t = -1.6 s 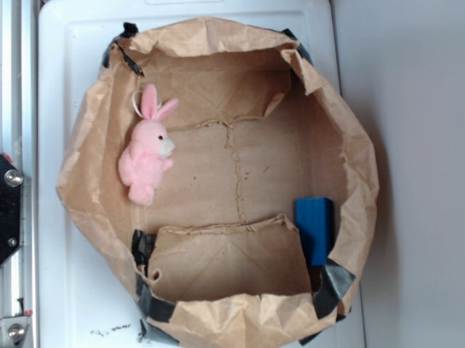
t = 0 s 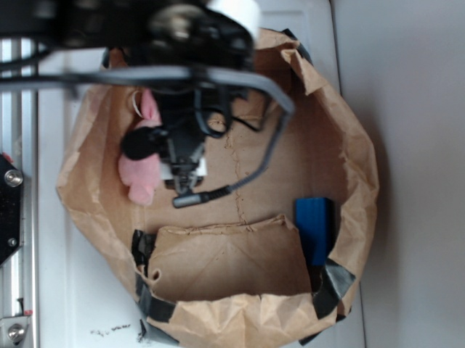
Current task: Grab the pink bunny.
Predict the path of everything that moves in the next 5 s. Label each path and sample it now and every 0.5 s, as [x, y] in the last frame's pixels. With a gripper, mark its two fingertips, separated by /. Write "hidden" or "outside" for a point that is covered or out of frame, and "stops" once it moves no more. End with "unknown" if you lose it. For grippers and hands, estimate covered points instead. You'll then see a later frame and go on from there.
robot's right gripper: [214, 72]/[222, 151] [237, 77]/[241, 147] [236, 77]/[240, 148] [249, 95]/[257, 165] [233, 136]/[255, 208] [195, 124]/[236, 184] [182, 125]/[229, 180] [177, 112]/[229, 161] [175, 101]/[227, 144] [166, 99]/[217, 140] [148, 105]/[197, 150]

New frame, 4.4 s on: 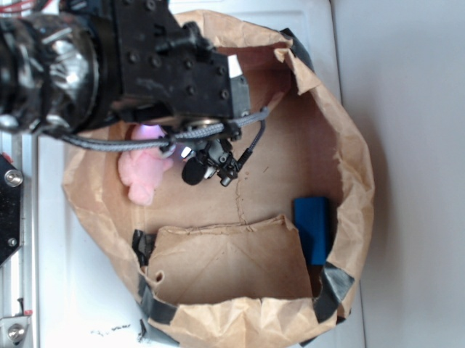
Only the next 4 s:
pink plush bunny: [147, 150] [147, 149] [147, 149] [151, 148] [152, 147] [166, 147] [189, 149] [212, 150] [205, 135]
robot's right gripper: [170, 99]/[221, 141] [148, 103]/[198, 148] [157, 110]/[202, 157] [176, 104]/[216, 149] [184, 116]/[212, 150] [192, 108]/[218, 140] [242, 81]/[277, 115] [279, 126]/[302, 176] [283, 126]/[288, 184]

